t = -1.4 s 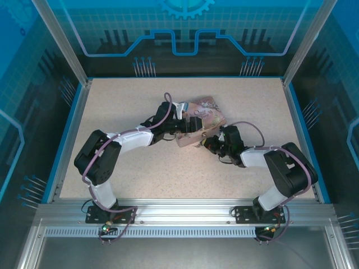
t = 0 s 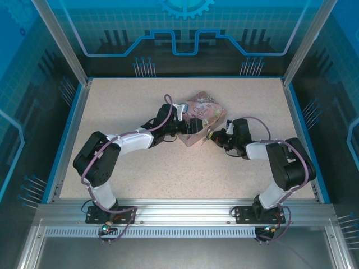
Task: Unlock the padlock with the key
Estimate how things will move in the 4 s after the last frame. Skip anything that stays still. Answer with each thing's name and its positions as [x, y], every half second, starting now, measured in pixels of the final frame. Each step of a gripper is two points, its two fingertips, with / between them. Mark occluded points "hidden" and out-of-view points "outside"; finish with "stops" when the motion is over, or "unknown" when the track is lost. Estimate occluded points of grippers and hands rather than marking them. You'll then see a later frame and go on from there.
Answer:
pink illustrated tin box: [198, 118] [198, 118] [198, 118] [199, 119] [196, 122] [194, 124] stops
small blue padlock with key: [208, 136] [209, 134] [210, 133] [227, 125] [219, 137] [212, 149] [206, 159] stops
robot's left gripper: [190, 127]/[202, 126] [190, 127]/[202, 126] [189, 129]/[201, 127] [188, 129]/[200, 127] [169, 125]/[183, 121] [157, 118]/[171, 113] [149, 120]/[164, 116] [119, 128]/[137, 123] [117, 129]/[136, 128]
robot's right gripper: [211, 137]/[211, 137] [211, 136]/[211, 136] [213, 134]/[213, 134] [228, 127]/[228, 127] [224, 143]/[224, 143] [207, 165]/[207, 165] [212, 155]/[218, 158] [239, 131]/[257, 137] [238, 130]/[257, 131]

